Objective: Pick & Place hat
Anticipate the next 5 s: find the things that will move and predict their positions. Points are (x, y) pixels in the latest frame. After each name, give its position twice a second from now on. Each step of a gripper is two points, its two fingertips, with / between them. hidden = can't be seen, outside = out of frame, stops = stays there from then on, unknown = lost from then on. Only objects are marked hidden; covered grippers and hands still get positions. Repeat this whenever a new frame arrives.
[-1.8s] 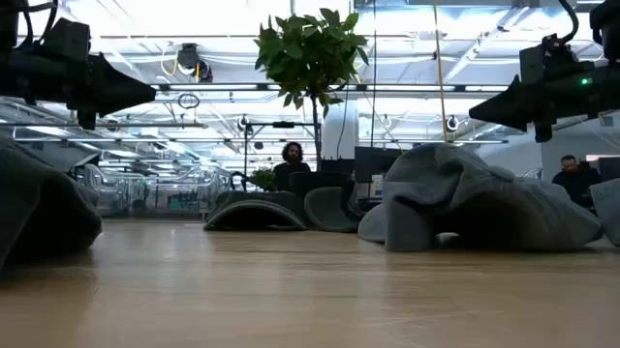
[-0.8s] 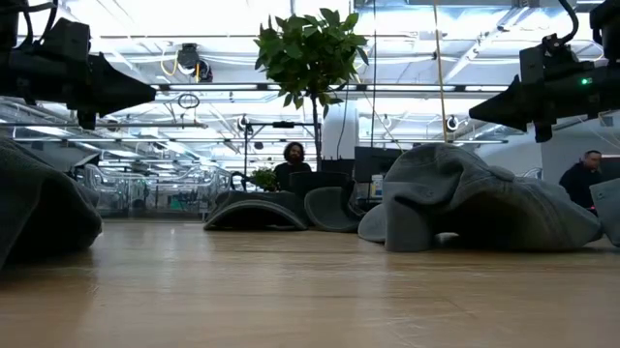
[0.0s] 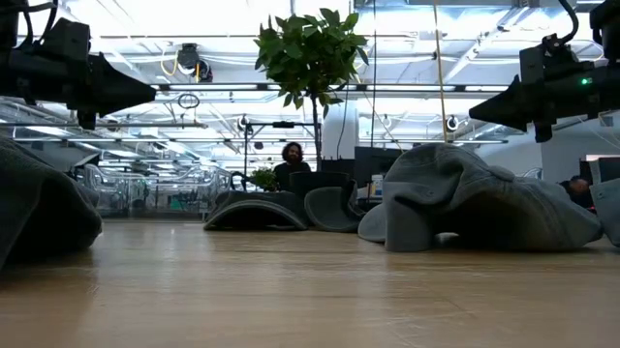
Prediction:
robot's left gripper: (157, 96)/(158, 91) (157, 96)/(158, 91) (157, 86)/(158, 81) (156, 81)/(155, 65) (154, 44)/(152, 20) (151, 7)/outside outside outside outside outside outside

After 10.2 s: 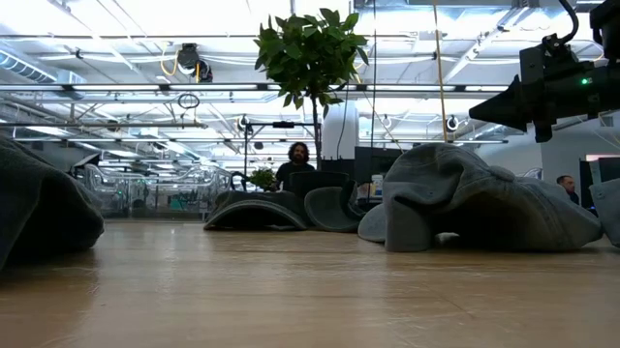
grey baseball cap: hidden hidden (97, 79) (219, 35) (307, 4) hidden hidden hidden hidden hidden hidden
dark grey-green baseball cap: (43, 205) (53, 209) (64, 213) stops
robot's right gripper: (475, 117)/(476, 118) (475, 117)/(476, 118) (475, 117)/(476, 118) (475, 117)/(476, 118) (474, 110)/(475, 111) (479, 70)/(479, 72) (478, 59)/(478, 61) outside/(477, 13) outside outside outside

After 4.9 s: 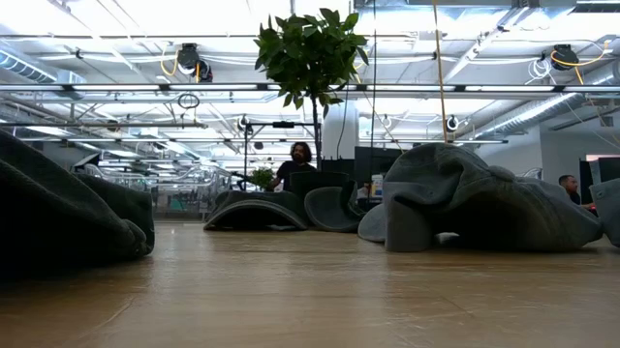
grey baseball cap: hidden hidden hidden hidden hidden hidden (393, 8) (422, 32) (451, 57) (469, 83) (477, 107)
robot's right gripper: outside outside outside outside outside outside outside outside (445, 5)/(445, 5) (450, 50)/(450, 50) (458, 70)/(458, 70)

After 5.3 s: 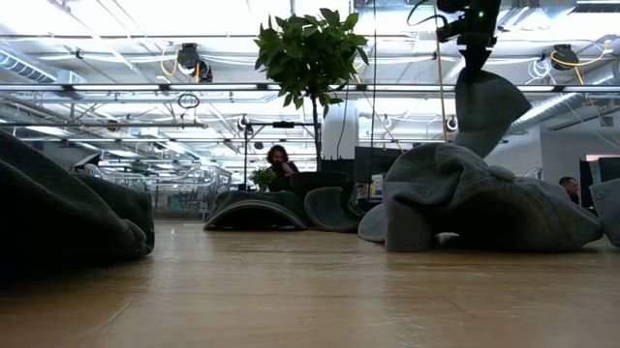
grey baseball cap: (486, 117) (493, 141) (500, 165) (497, 172) stops
robot's right gripper: (467, 79)/(467, 79) (479, 102)/(479, 102) (484, 132)/(484, 132) (479, 134)/(479, 133) (483, 128)/(484, 125) (471, 95)/(480, 89) (441, 39)/(454, 37) outside outside outside outside

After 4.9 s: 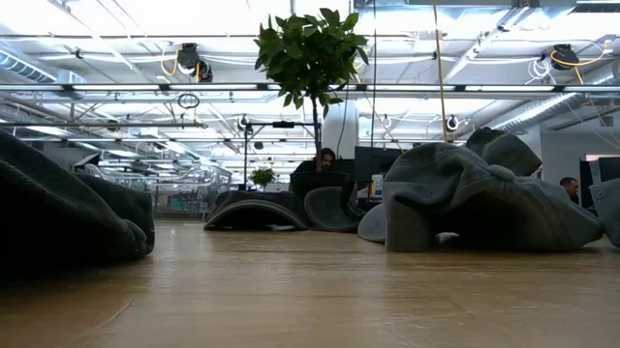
grey baseball cap: (477, 203) (477, 203) (477, 204) (477, 205) (477, 206) (473, 208) (481, 198) (464, 120) (450, 64) hidden hidden
robot's right gripper: outside outside outside/(510, 3) (560, 36)/(508, 76) (544, 160)/(497, 159) (501, 215)/(483, 190) (527, 196)/(527, 196) (473, 37)/(473, 37) outside outside outside

